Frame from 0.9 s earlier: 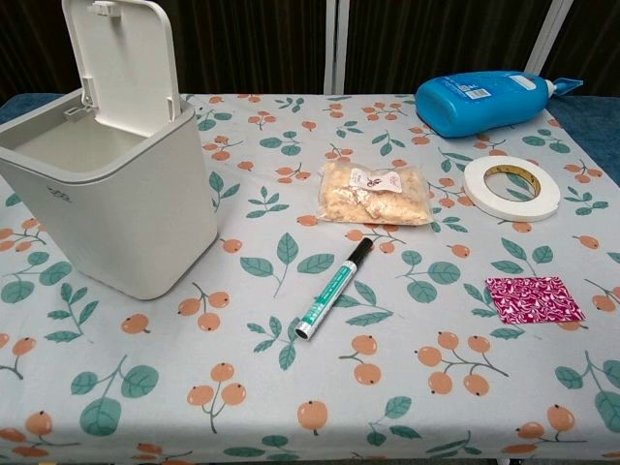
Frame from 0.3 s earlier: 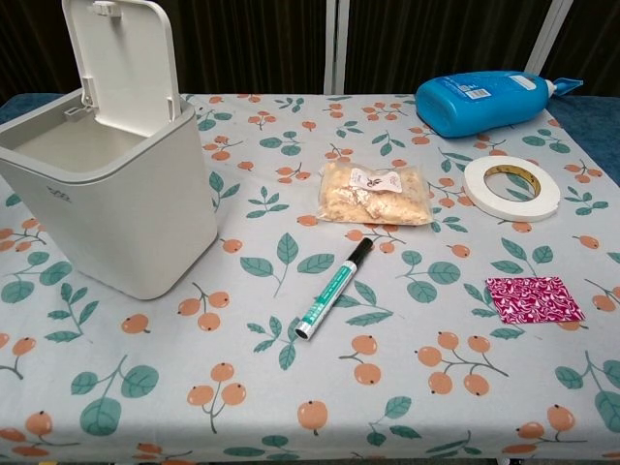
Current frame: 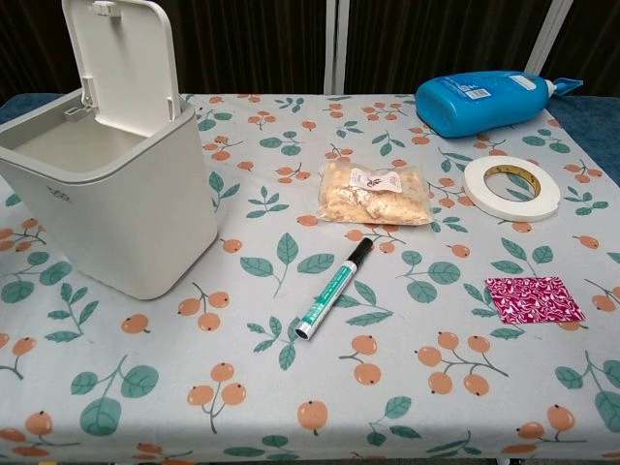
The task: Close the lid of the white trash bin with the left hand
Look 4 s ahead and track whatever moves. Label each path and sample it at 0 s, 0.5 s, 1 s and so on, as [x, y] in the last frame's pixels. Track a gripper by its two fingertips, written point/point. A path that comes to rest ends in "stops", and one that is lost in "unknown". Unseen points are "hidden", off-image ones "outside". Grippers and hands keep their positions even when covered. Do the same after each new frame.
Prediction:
white trash bin lid: [124, 64] [124, 64] [124, 64] [106, 67] [91, 88] [88, 117] [91, 131] stops
left gripper: outside outside outside [85, 41]/[127, 1] [81, 73]/[112, 26] [64, 117]/[89, 66] [62, 143]/[82, 94] outside outside

